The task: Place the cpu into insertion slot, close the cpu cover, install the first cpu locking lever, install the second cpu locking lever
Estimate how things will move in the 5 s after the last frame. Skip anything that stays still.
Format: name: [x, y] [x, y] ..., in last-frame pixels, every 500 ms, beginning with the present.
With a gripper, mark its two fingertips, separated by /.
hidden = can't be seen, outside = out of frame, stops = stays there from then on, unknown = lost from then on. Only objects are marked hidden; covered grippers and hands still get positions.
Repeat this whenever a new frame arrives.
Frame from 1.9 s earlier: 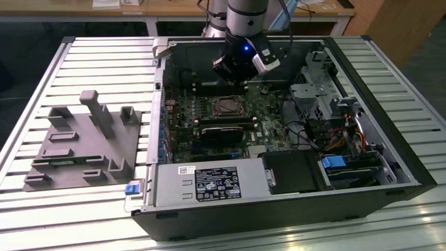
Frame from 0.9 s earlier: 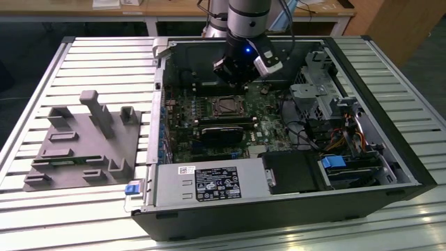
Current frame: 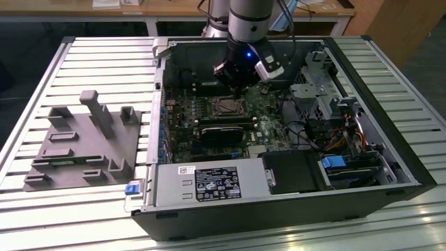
gripper: [236, 101]/[236, 101] [237, 102]/[236, 102] [237, 104]/[236, 104] [237, 105]/[236, 105] [237, 108]/[236, 108] [234, 110]/[233, 110] [231, 112]/[231, 112] [229, 113]/[229, 113] [225, 114]/[225, 114] stops

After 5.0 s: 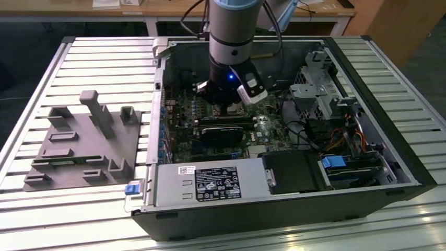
gripper: [223, 116]/[223, 116] [222, 116]/[221, 116] [220, 117]/[220, 117] [220, 119]/[220, 119] [220, 120]/[219, 120] [219, 121]/[219, 121] [217, 121]/[216, 121] [216, 121]/[215, 122] stops

